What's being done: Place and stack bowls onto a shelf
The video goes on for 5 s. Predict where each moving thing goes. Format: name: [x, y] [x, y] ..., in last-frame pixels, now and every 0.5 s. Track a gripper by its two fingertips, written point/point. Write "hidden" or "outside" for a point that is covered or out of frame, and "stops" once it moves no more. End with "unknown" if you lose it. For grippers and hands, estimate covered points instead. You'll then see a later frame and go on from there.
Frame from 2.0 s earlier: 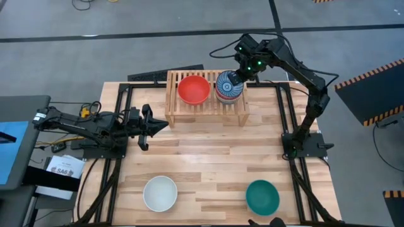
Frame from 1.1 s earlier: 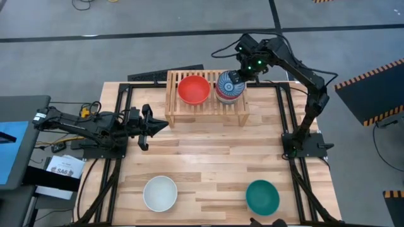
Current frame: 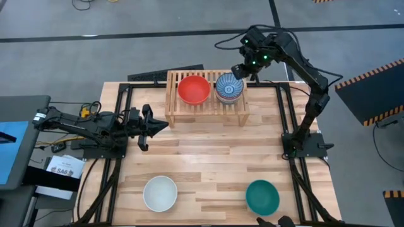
robot's left gripper: [169, 123]/[169, 123] [168, 121]/[168, 121] [165, 116]/[165, 116] [165, 116]/[165, 116] [164, 115]/[164, 115] [164, 113]/[164, 113] [164, 112]/[164, 112] [164, 112]/[164, 112] [164, 112]/[164, 112] [165, 113]/[165, 113] [166, 119]/[166, 119]
robot's right gripper: [238, 76]/[242, 75] [242, 72]/[243, 72] [231, 71]/[232, 71] [232, 71]/[232, 71] [228, 68]/[228, 68] [227, 68]/[227, 68] [228, 67]/[228, 66] [229, 70]/[229, 70] [231, 70]/[231, 70] [241, 71]/[241, 71] [241, 89]/[241, 89]

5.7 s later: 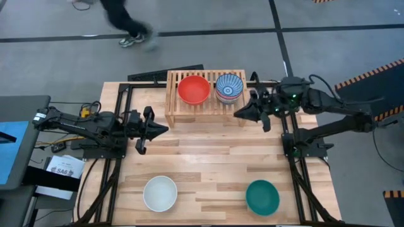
green bowl: [263, 197] [263, 197] [263, 197] [263, 197] [262, 198] [253, 197] [227, 179] [199, 136] [186, 87] [193, 86] [194, 85]
robot's left gripper: [168, 128]/[168, 128] [169, 128]/[169, 128] [170, 125]/[170, 125] [170, 128]/[170, 128] [170, 129]/[170, 129] [170, 134]/[170, 134] [160, 128]/[160, 128] [161, 127]/[161, 127] stops
robot's right gripper: [234, 115]/[234, 114] [248, 154]/[248, 148] [266, 180]/[265, 172] [262, 184]/[263, 175] [259, 190]/[260, 181] [253, 184]/[253, 182] [229, 178]/[229, 177] [198, 115]/[199, 115] [196, 78]/[196, 78] [204, 79]/[205, 79] [206, 79]/[208, 78]

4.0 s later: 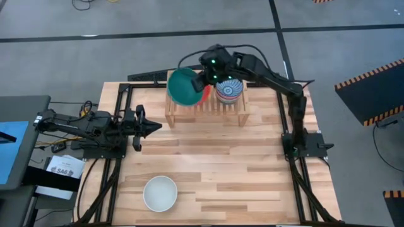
green bowl: [186, 87] [193, 86] stops
robot's right gripper: [196, 78]/[196, 78] [204, 79]/[205, 79] [206, 79]/[208, 78] [202, 78]/[204, 78] [201, 78]/[206, 76] [201, 75]/[206, 72] [208, 75]/[210, 73] [205, 77]/[205, 77] stops

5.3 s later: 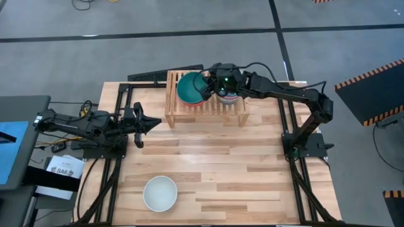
robot's left gripper: [161, 120]/[161, 120] [161, 119]/[161, 119] [161, 118]/[161, 118] [161, 118]/[161, 118] [162, 120]/[162, 120] [162, 123]/[162, 124] [165, 129]/[164, 136] [165, 151]/[162, 160] [159, 171]/[158, 181] [162, 175]/[161, 184] [161, 178]/[161, 178]
robot's right gripper: [204, 77]/[204, 77] [204, 73]/[204, 73] [200, 76]/[200, 76] [201, 72]/[201, 72] [225, 117]/[225, 117] [225, 141]/[226, 139] [222, 142]/[223, 139] [221, 144]/[224, 137] stops

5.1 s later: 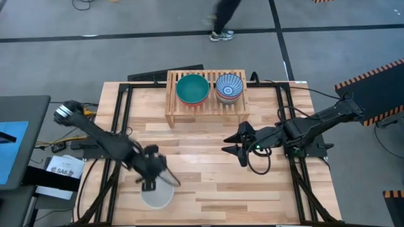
white bowl: [157, 190] [172, 93] [187, 82] [192, 84] [192, 86] stops
robot's left gripper: [161, 173]/[161, 173] [165, 82]/[165, 82] [179, 72]/[179, 72] [183, 74]/[183, 74] [182, 74]/[184, 75] [180, 63]/[186, 68] [179, 70]/[180, 71] [181, 78]/[181, 78] [180, 74]/[180, 74] stops

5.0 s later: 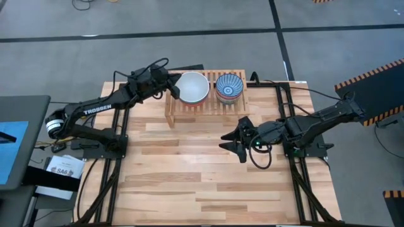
robot's left gripper: [181, 74]/[181, 74] [187, 87]/[187, 87] [184, 112]/[184, 112] [168, 117]/[168, 117] [157, 121]/[157, 121] [153, 126]/[153, 126] [154, 141]/[154, 141] [157, 144]/[157, 144] stops
robot's right gripper: [219, 145]/[221, 138] [219, 145]/[221, 138] [219, 144]/[221, 137] [219, 142]/[220, 136] [224, 141]/[225, 136] [228, 145]/[228, 144] [233, 150]/[233, 150] [236, 155]/[236, 155] [238, 160]/[238, 160] [249, 158]/[249, 158] [251, 137]/[251, 137]

